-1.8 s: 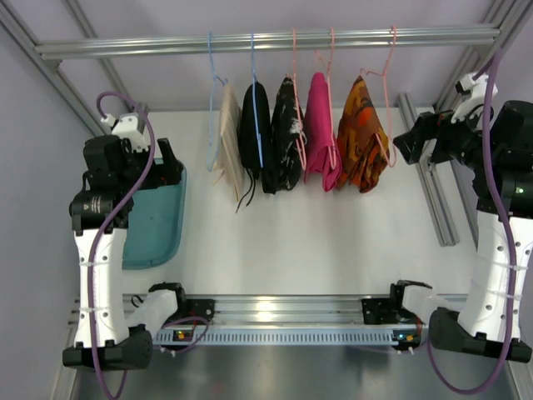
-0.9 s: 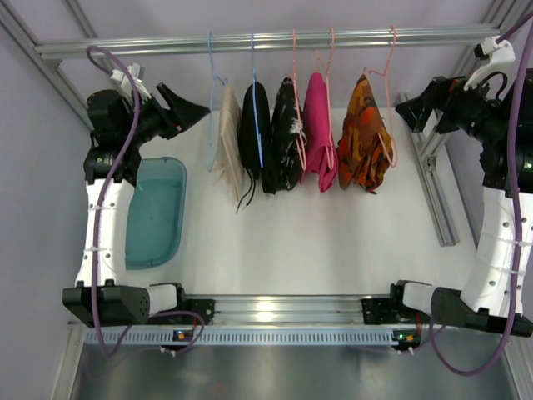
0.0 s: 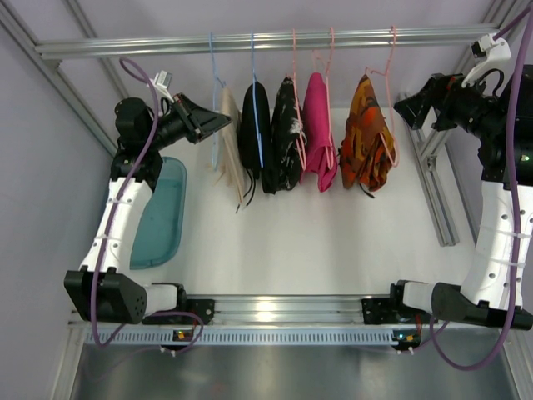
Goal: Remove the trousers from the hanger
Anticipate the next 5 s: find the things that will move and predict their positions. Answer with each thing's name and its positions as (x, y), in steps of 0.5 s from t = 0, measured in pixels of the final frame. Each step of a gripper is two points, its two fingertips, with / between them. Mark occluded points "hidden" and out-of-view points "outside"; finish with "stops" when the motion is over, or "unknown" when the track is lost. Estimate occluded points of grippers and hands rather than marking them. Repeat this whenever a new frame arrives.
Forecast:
beige trousers: (232, 143) (229, 125) (220, 125) (210, 129) (207, 128) (209, 131) (212, 140) (215, 150) (227, 155) (224, 157) (222, 157)
light blue wire hanger: (217, 107) (212, 96) (203, 109) (196, 124) (192, 126) (192, 128) (194, 134) (202, 134) (210, 132) stops
robot's left gripper: (230, 119)/(230, 119) (229, 111)/(229, 110) (217, 120)/(217, 120) (211, 141)/(211, 141) (209, 142)/(209, 142) (209, 146)/(209, 146) (200, 144)/(208, 149) (151, 155)/(182, 162) (186, 183)/(213, 204) (196, 168)/(218, 190) (204, 168)/(222, 191)
robot's right gripper: (397, 104)/(429, 100) (391, 98)/(419, 90) (375, 69)/(392, 66) (275, 81)/(288, 69) (200, 112)/(212, 103) (173, 127)/(183, 124) (171, 130)/(171, 130) (184, 127)/(184, 127) (192, 122)/(192, 122) stops

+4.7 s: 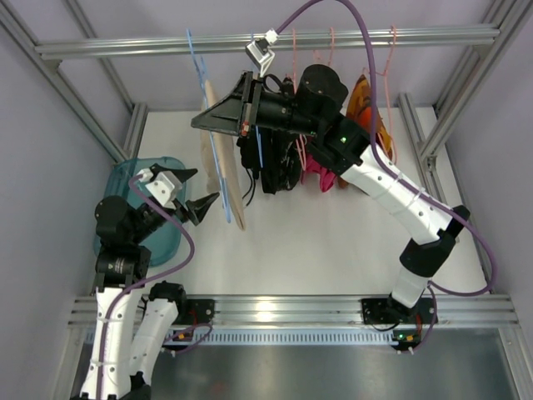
beige trousers: (221, 157) (223, 157) (226, 157) (227, 157) (222, 157) (225, 157) (226, 162) (219, 171) (191, 164) (137, 166) (129, 200)
light blue wire hanger: (211, 132) (210, 132) (209, 132) (209, 132) (208, 132) (208, 132) (208, 136) (214, 147) (224, 154) (231, 162) (230, 161)
robot's left gripper: (198, 170)/(219, 192) (207, 169)/(225, 192) (215, 168)/(231, 189) (209, 168)/(225, 188) (215, 169)/(227, 186) (213, 171)/(224, 185) (221, 176)/(221, 177) (204, 155)/(204, 155) (149, 97)/(149, 97) (67, 75)/(67, 75) (69, 136)/(69, 136)
robot's right gripper: (191, 123)/(191, 123) (189, 122)/(189, 122) (188, 124)/(188, 124) (188, 124)/(188, 124) (188, 124)/(188, 124) (189, 124)/(189, 124) (188, 127)/(188, 127) (195, 144)/(195, 144) (213, 149)/(213, 149) (218, 160)/(218, 160) (216, 166)/(216, 166)

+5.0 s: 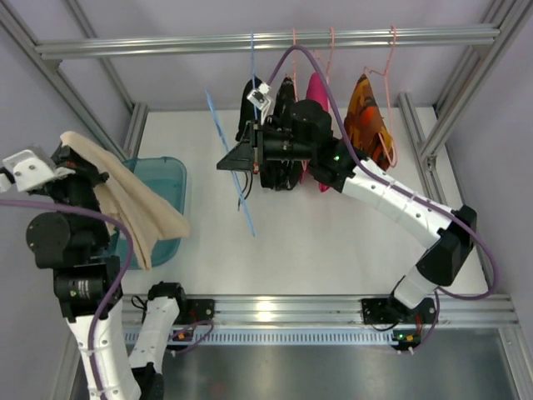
beige trousers: (129, 200) (133, 197) (137, 194) (143, 201) (150, 220) stops
light blue wire hanger: (230, 161) (233, 157) (236, 153) (243, 148) (279, 137) (359, 130) (426, 136) (406, 168) (406, 163) (406, 157) (406, 152)
robot's left gripper: (69, 136)/(69, 136) (74, 152)/(74, 152) (98, 169)/(98, 169) (105, 171)/(105, 171) (115, 198)/(149, 191) (131, 183)/(165, 178) (142, 167)/(174, 163) (140, 163)/(173, 159) (138, 162)/(172, 161) (154, 158)/(187, 165) (251, 126)/(262, 147)
robot's right gripper: (216, 166)/(216, 166) (218, 168)/(218, 168) (226, 165)/(226, 165) (230, 164)/(230, 164) (264, 172)/(264, 172) (332, 153)/(332, 153) (414, 173)/(414, 173) (388, 173)/(388, 173) (388, 154)/(388, 154) (396, 142)/(396, 142) (396, 148)/(396, 148)

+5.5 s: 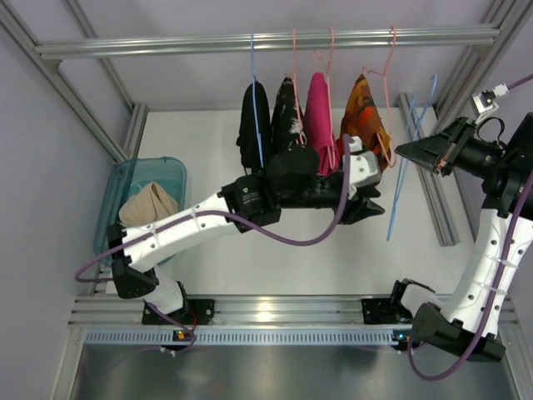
light blue wire hanger: (408, 152) (430, 157) (440, 150) (441, 146) (441, 142) (444, 137) (433, 134) (436, 139) (445, 145) (440, 138) (419, 140)
robot's left gripper: (379, 193)/(383, 209) (416, 197)/(420, 210) (387, 192)/(396, 220) (333, 98)/(350, 109) (381, 122)/(395, 128) (408, 110)/(408, 110) (397, 112)/(398, 112) (406, 117)/(407, 117) (420, 124)/(420, 124) (390, 128)/(421, 127) (324, 105)/(351, 124)
robot's right gripper: (397, 148)/(397, 148) (395, 155)/(395, 155) (401, 145)/(401, 145) (399, 150)/(399, 150) (397, 146)/(397, 146) (382, 146)/(382, 146) (393, 148)/(412, 146) (394, 183)/(411, 179) (408, 188)/(408, 188) (404, 179)/(404, 179) (400, 164)/(400, 164)

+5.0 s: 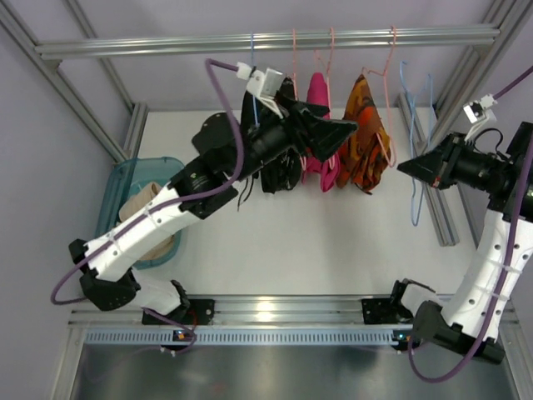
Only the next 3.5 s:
light blue wire hanger: (418, 143) (435, 94) (438, 82) (448, 98) (443, 102) (444, 97) (441, 97) (448, 102)
robot's left gripper: (328, 107)/(355, 124) (305, 102)/(332, 129) (293, 95)/(322, 120) (272, 92)/(302, 110) (234, 97)/(262, 102) (190, 125)/(223, 130) (159, 164)/(194, 175) (127, 180)/(166, 184)
robot's right gripper: (399, 166)/(399, 166) (417, 113)/(417, 113) (421, 94)/(421, 94) (436, 104)/(436, 104) (443, 112)/(440, 128) (455, 132)/(475, 151) (379, 183)/(405, 164) (359, 217)/(380, 196)

